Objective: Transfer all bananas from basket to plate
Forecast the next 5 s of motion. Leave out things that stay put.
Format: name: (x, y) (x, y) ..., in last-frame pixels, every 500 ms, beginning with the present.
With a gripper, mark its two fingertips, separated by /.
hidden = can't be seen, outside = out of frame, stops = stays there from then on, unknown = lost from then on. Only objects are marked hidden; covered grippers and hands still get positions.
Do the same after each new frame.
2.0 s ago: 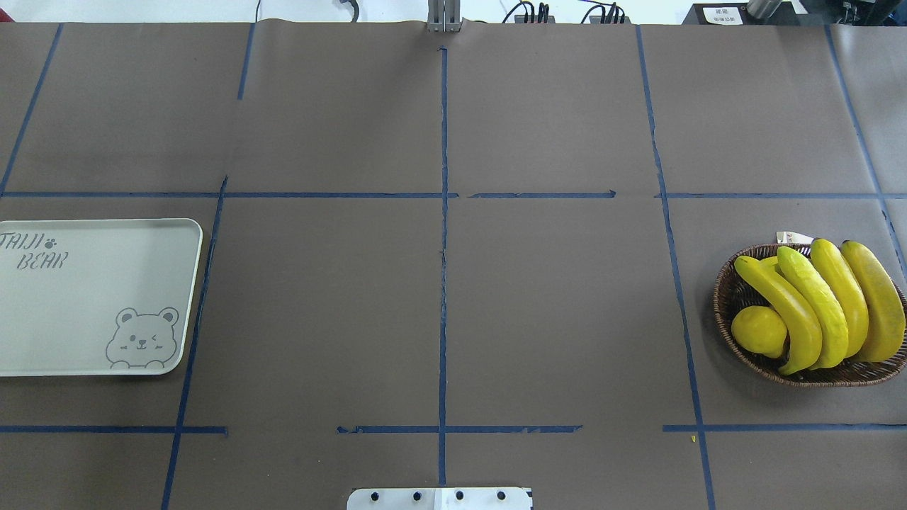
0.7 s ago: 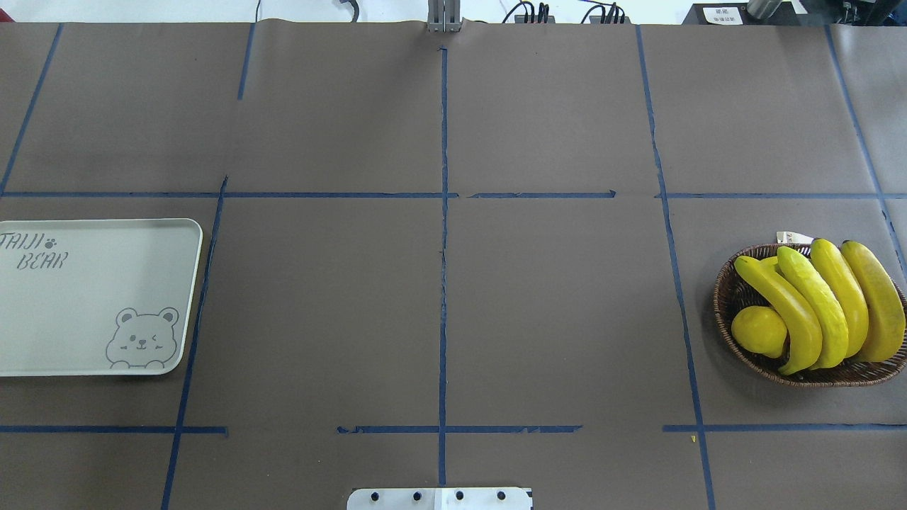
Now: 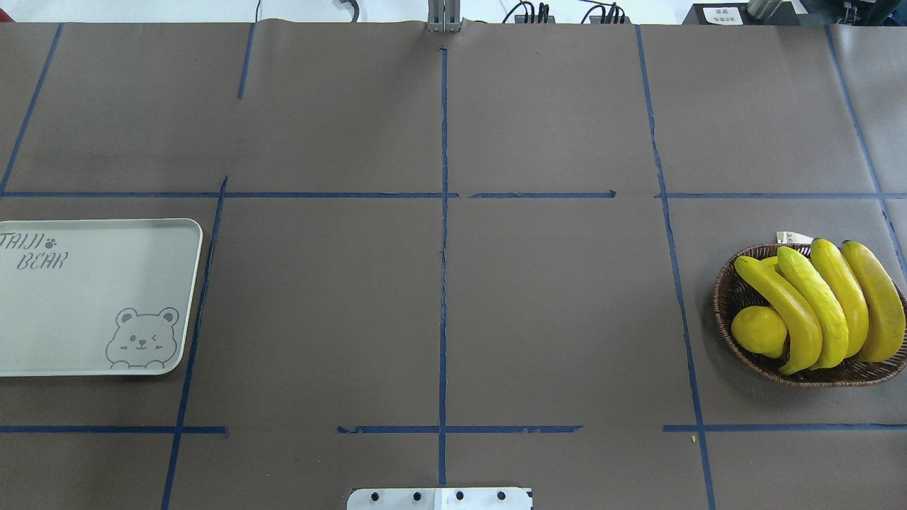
robot's right gripper: outside outside outside (890, 289)/outside (877, 305)/outside (874, 313)/outside (879, 319)/outside (881, 320)/outside (877, 323)/outside (878, 323)/(904, 320) (894, 322)/outside

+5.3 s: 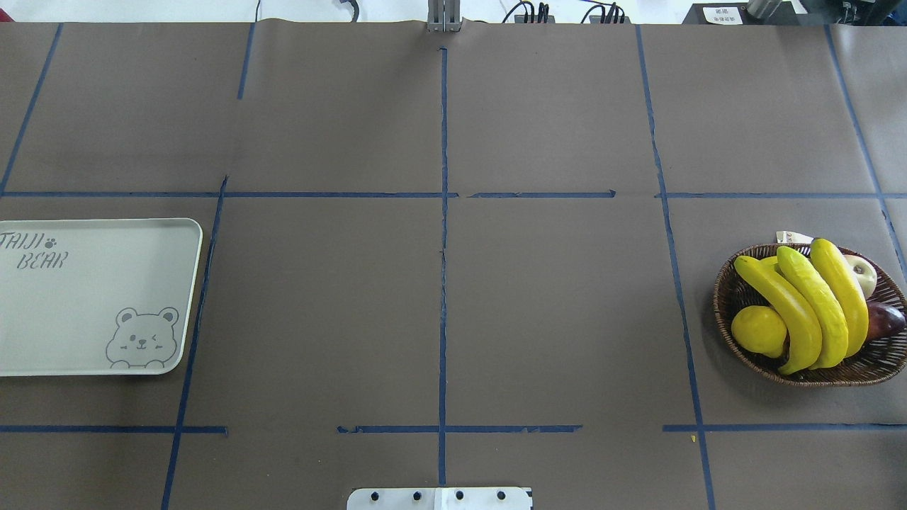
darker yellow banana: hidden hidden hidden (704, 98) (613, 147) (514, 200) (476, 223) (465, 231) (454, 240) stops
robot's left gripper: outside outside outside (156, 157)/(205, 146) (270, 155)/(313, 130) (356, 175)/(401, 143) (409, 198)/(458, 165) (427, 210)/(476, 178) (440, 218)/(486, 190) (447, 217)/(482, 195) (456, 214)/(474, 202)
robot's right gripper: outside outside outside (699, 114)/(723, 119) (548, 188)/(570, 196) (479, 235)/(502, 240) (459, 246)/(483, 251) (441, 257)/(465, 261) (437, 260)/(461, 264) (437, 260)/(461, 265) (426, 253)/(482, 264)

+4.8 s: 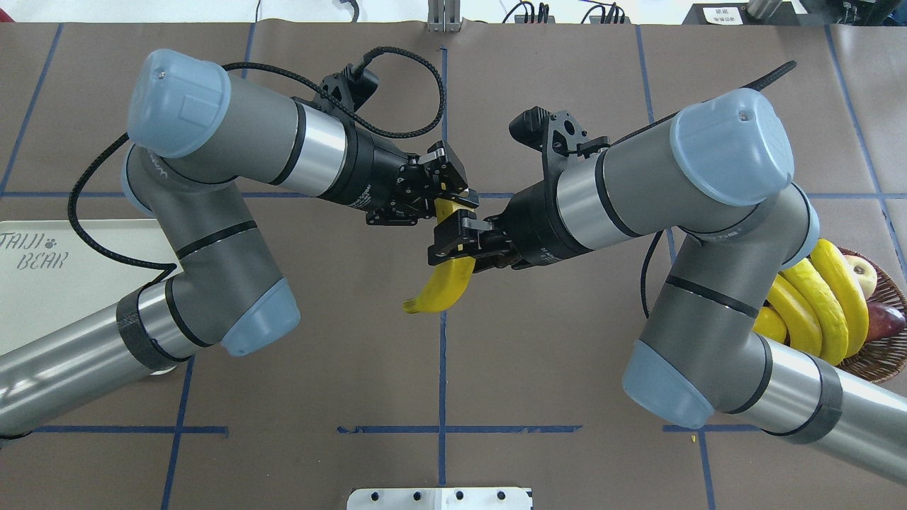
darker yellow banana: (451, 246) (434, 240) (345, 207) (182, 208) (39, 241) (3, 259) (4, 264) (15, 271) (32, 280) stops
robot's left gripper: (457, 214)/(475, 202) (452, 210)/(470, 198) (351, 179)/(367, 167) (179, 184)/(196, 176) (45, 222)/(64, 219) (4, 246)/(25, 244) (5, 250)/(25, 247) (16, 255)/(36, 253) (15, 258)/(48, 255) (15, 245)/(69, 238) (35, 217)/(93, 207)
robot's right gripper: (432, 258)/(469, 265) (425, 251)/(483, 263) (458, 213)/(516, 229) (538, 156)/(592, 180) (609, 153)/(663, 170) (642, 163)/(695, 175) (646, 164)/(699, 177) (647, 165)/(700, 177) (650, 165)/(703, 177) (728, 187)/(783, 188) (814, 238)/(871, 229)

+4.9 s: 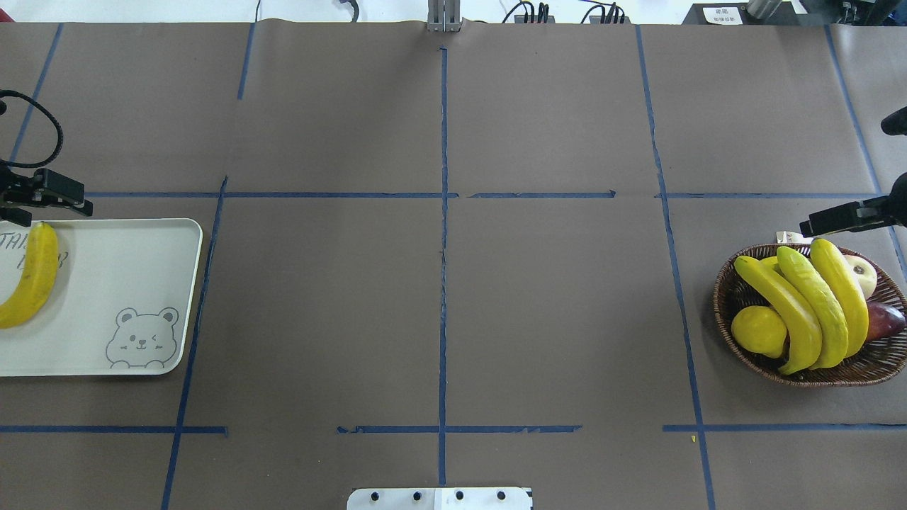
robot's left gripper: (31, 221)/(88, 212) (64, 213)/(120, 201) (89, 218)/(145, 205) (98, 214)/(154, 201) stops
robot's right gripper: (804, 230)/(861, 222) (835, 260)/(894, 251) (850, 284)/(906, 277) (855, 306)/(899, 300) (855, 314)/(892, 309) (847, 308)/(882, 304) (843, 306)/(879, 302) (840, 310)/(876, 305) (836, 313)/(871, 309) (840, 314)/(863, 311) (845, 310)/(865, 307)

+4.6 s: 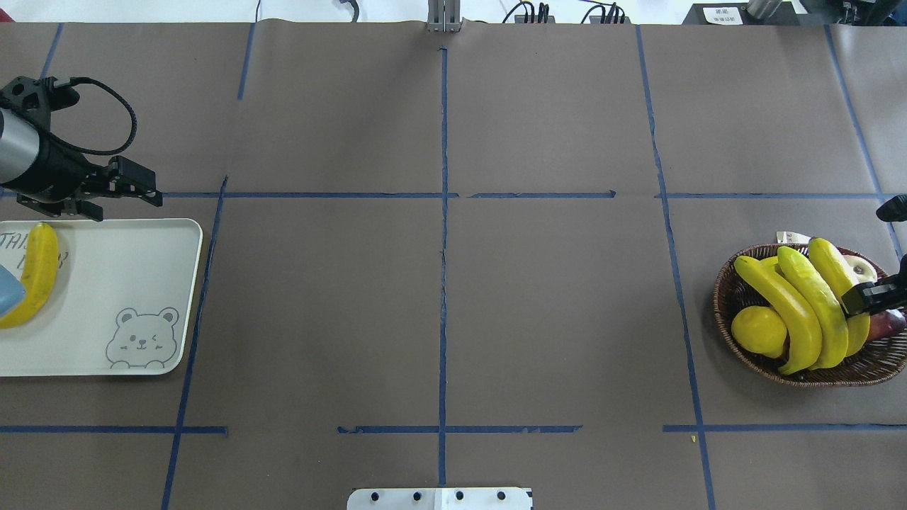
bright yellow banana: (845, 293) (864, 292) (884, 291) (904, 290) (852, 224) (702, 178) (562, 224) (488, 252) (447, 274) stops
robot's left gripper: (104, 214)/(159, 201) (104, 215)/(159, 202) (106, 216)/(161, 202) (111, 218)/(166, 204) (142, 215)/(196, 199) (250, 214)/(300, 189) (324, 214)/(372, 185) (380, 219)/(425, 184) (416, 234)/(461, 197) (428, 251)/(473, 216) (437, 255)/(474, 228)
robot's right gripper: (840, 313)/(861, 310) (852, 307)/(872, 305) (898, 301)/outside outside (900, 189)/outside (680, 188)/(700, 194) (532, 248)/(555, 249) (470, 273)/(494, 273) (436, 295)/(461, 295) stops

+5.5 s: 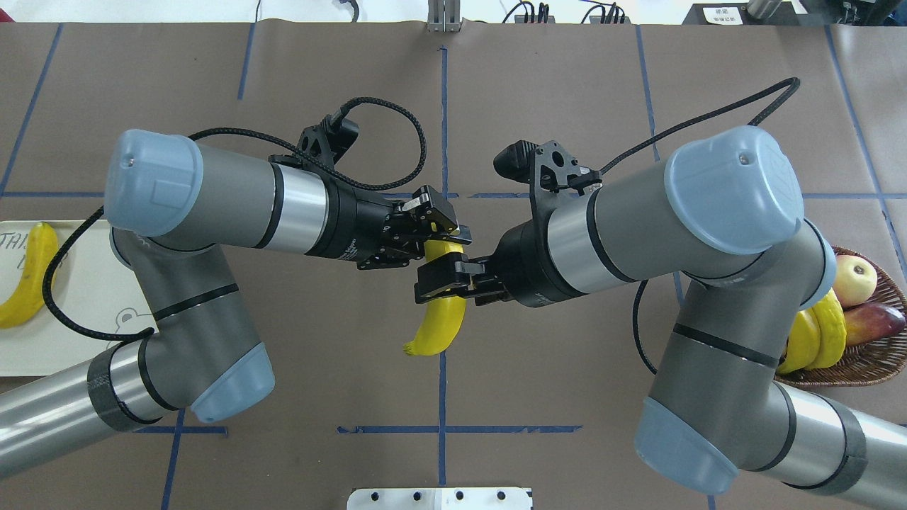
bright yellow banana: (444, 283) (418, 273) (285, 256) (135, 281) (75, 294) (59, 289) stops
robot's left gripper: (450, 250)/(468, 237) (429, 240)/(447, 226) (288, 228)/(308, 218) (135, 260)/(157, 255) (81, 272)/(105, 269) (64, 266)/(88, 265) (28, 244)/(90, 243) (59, 230)/(120, 226) (132, 227)/(189, 213) (169, 239)/(224, 223) (174, 240)/(229, 224)
robot's right gripper: (420, 295)/(472, 297) (423, 280)/(486, 286) (491, 234)/(549, 247) (553, 202)/(609, 219) (577, 198)/(631, 216) (578, 197)/(632, 214) (589, 191)/(643, 209) (677, 227)/(732, 237) (783, 279)/(839, 274) (822, 300)/(876, 294) (826, 306)/(875, 300)

